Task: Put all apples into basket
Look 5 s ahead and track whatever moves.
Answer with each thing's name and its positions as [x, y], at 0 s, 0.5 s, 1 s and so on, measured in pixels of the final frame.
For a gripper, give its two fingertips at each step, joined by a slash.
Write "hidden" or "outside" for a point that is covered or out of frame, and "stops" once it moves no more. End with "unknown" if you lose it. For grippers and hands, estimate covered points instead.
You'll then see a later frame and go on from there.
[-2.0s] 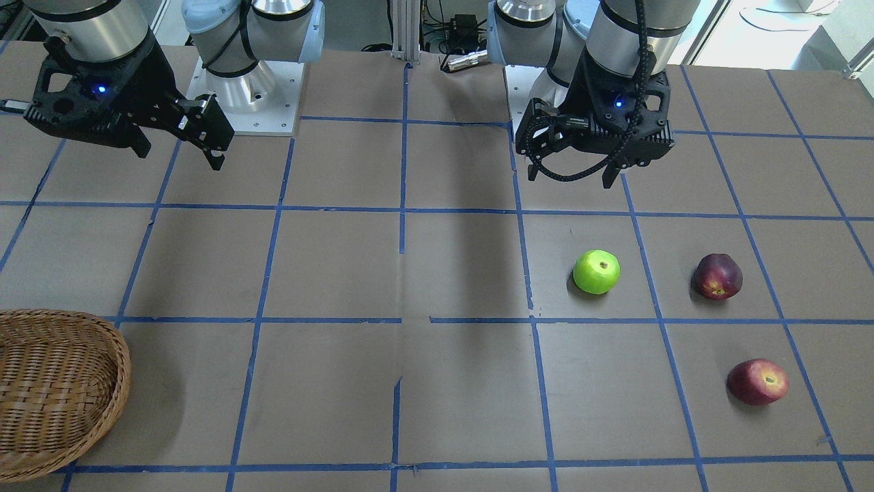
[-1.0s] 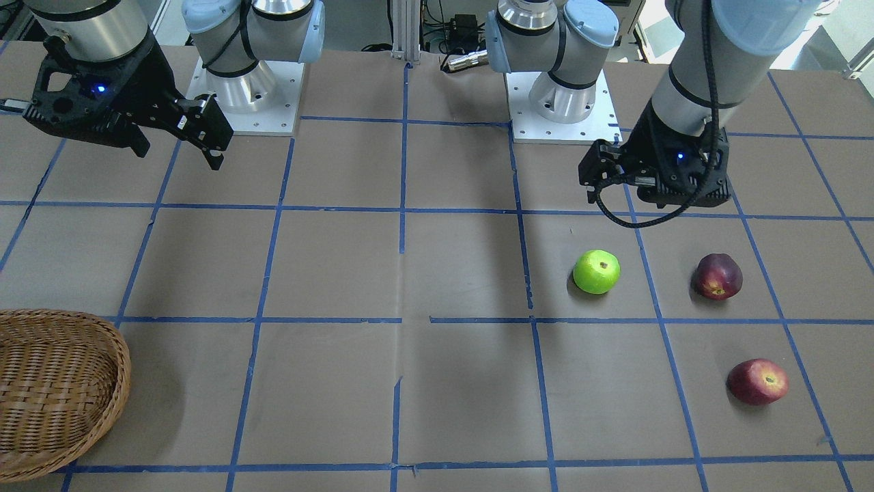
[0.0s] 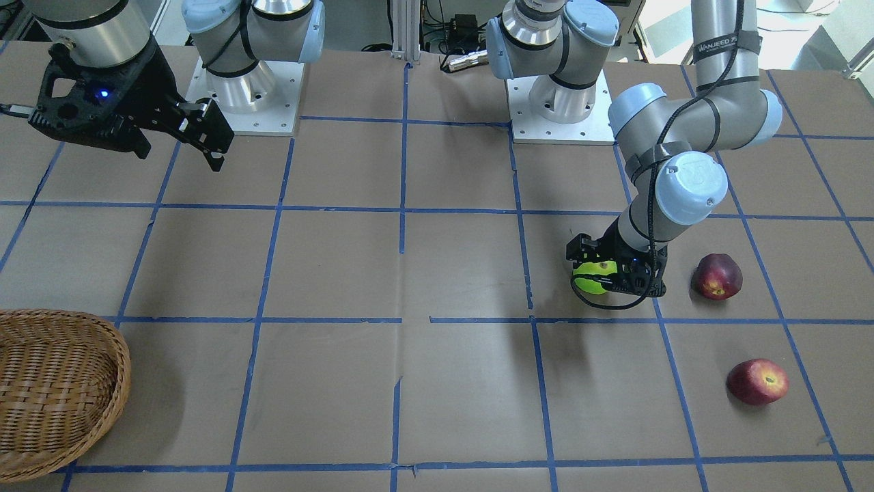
green apple: [595, 272] [595, 272] [553, 277] [478, 286] [415, 295] [407, 297] [400, 298] stops
robot's left gripper: [622, 271]/[576, 264] [617, 273]/[572, 266] [603, 275]/[565, 273] [514, 276]/[476, 286] [434, 280]/[395, 296] [429, 280]/[386, 299] [476, 277]/[428, 293] [604, 265]/[551, 267] [687, 271]/[639, 264] [734, 291]/[685, 272] [740, 288]/[694, 269]
robot's right gripper: [218, 169]/[151, 157] [218, 171]/[151, 159] [217, 171]/[150, 158] [213, 178]/[147, 165] [206, 207]/[142, 192] [214, 255]/[154, 242] [255, 264]/[196, 252] [339, 280]/[284, 267] [405, 301]/[355, 287] [414, 309]/[367, 295] [422, 310]/[376, 297]

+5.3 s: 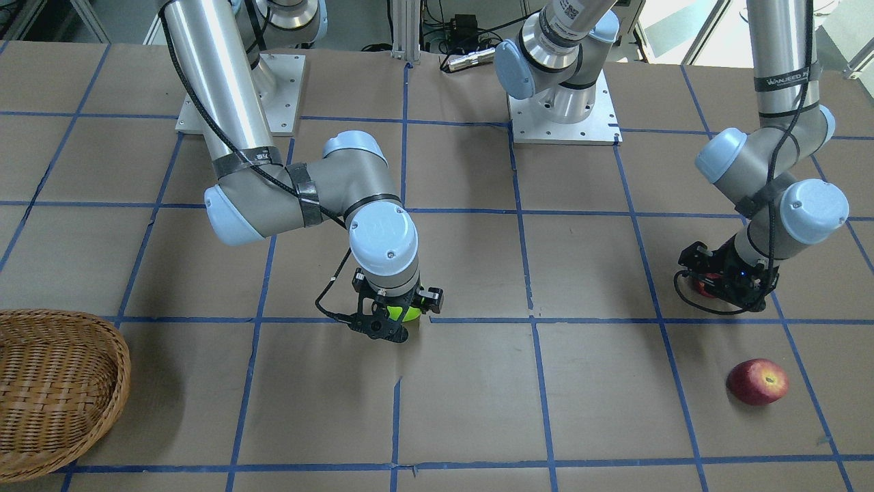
green apple: [400, 298] [323, 297] [245, 295] hidden hidden hidden hidden hidden hidden hidden hidden
dark purple-red apple: [717, 276] [698, 280] [679, 284] [582, 292] [484, 300] [397, 307] stops
robot's left gripper: [730, 292]/[686, 274] [719, 293]/[685, 280] [688, 300]/[651, 292] [578, 295]/[539, 296] [443, 298]/[407, 308] [421, 303]/[378, 318] [475, 304]/[426, 317] [630, 318]/[573, 321] [758, 358]/[699, 350] [797, 386]/[739, 373] [792, 394]/[736, 380]
robot's right gripper: [424, 308]/[379, 295] [409, 298]/[366, 286] [272, 307]/[223, 292] [61, 331]/[4, 321] outside outside outside [38, 361]/outside [257, 331]/[191, 335] [382, 311]/[325, 320] [417, 297]/[367, 310]

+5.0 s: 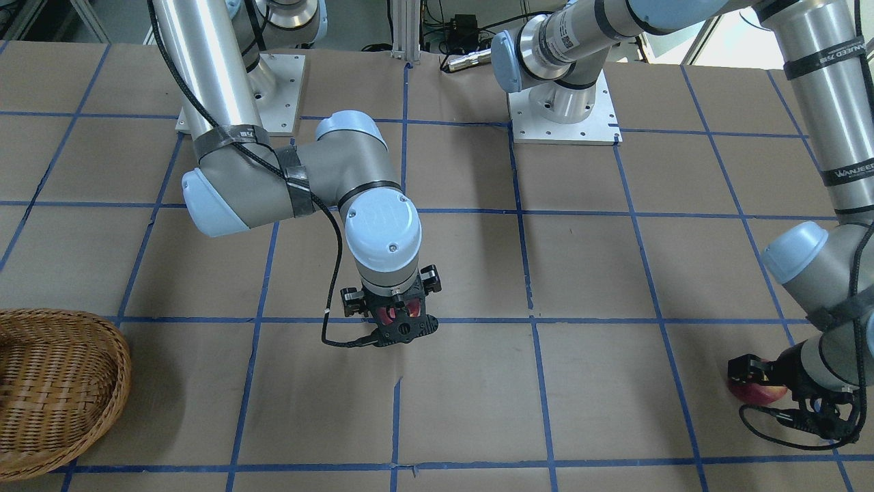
dark purple-red apple: [396, 303] [395, 304] [390, 310] [328, 312] [176, 323] [32, 346] [10, 376] [3, 385] stops
red apple: [757, 381] [754, 379] [739, 366] [689, 345] [585, 323] [482, 311] [425, 306] [407, 305] stops
robot's left gripper: [791, 394]/[735, 380] [779, 394]/[726, 379] [775, 381]/[733, 370] [710, 349]/[669, 343] [612, 319]/[567, 321] [502, 305]/[458, 314] [428, 301]/[389, 311] [435, 300]/[388, 312] [484, 258]/[428, 266] [540, 182]/[476, 178] [578, 166]/[514, 164]
robot's right gripper: [418, 296]/[368, 309] [424, 291]/[377, 305] [423, 306]/[378, 319] [369, 326]/[327, 333] [193, 338]/[142, 337] [43, 374]/outside [13, 404]/outside [13, 407]/outside [28, 392]/outside [188, 355]/[120, 357] [345, 321]/[286, 317]

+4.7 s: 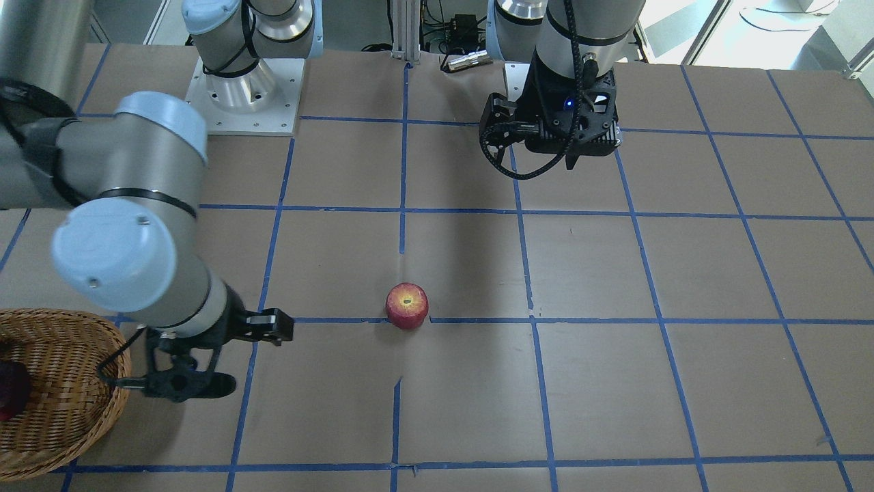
red apple: [407, 305] [407, 305] [407, 305] [407, 305] [407, 305] [369, 326] [196, 340] [134, 359] [75, 379] [54, 389] [51, 393]
robot's left gripper: [563, 167]/[499, 164] [584, 176]/[521, 172] [598, 179]/[535, 177] stops
robot's right gripper: [272, 340]/[209, 339] [382, 310]/[329, 302] [425, 310]/[376, 301] [430, 308]/[383, 299] [427, 317]/[385, 306] [395, 334]/[355, 319] [231, 350]/[183, 335] [98, 356]/[46, 354] [91, 383]/[41, 383] [87, 393]/[39, 393] [78, 388]/[18, 387]

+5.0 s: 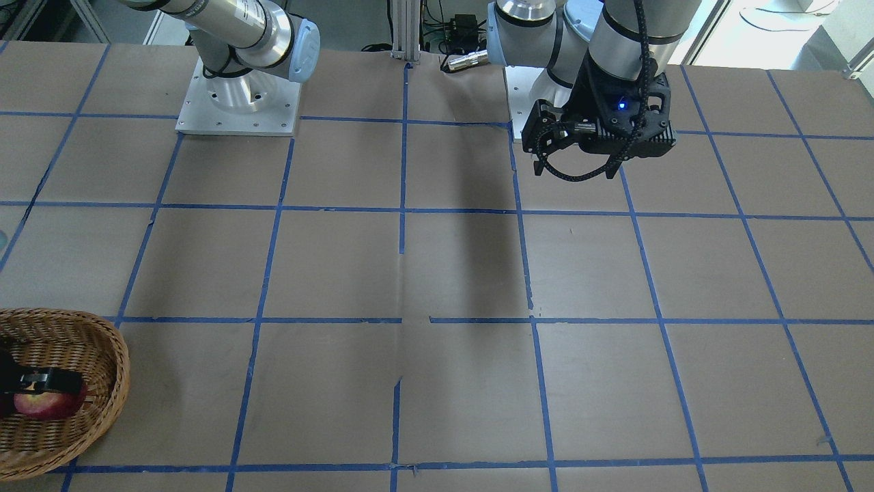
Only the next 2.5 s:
robot's right gripper: [77, 387]/[17, 386] [75, 324]/[8, 325] [142, 227]/[66, 233] [192, 190]/[118, 188] [234, 159]/[164, 159] [236, 152]/[167, 152]

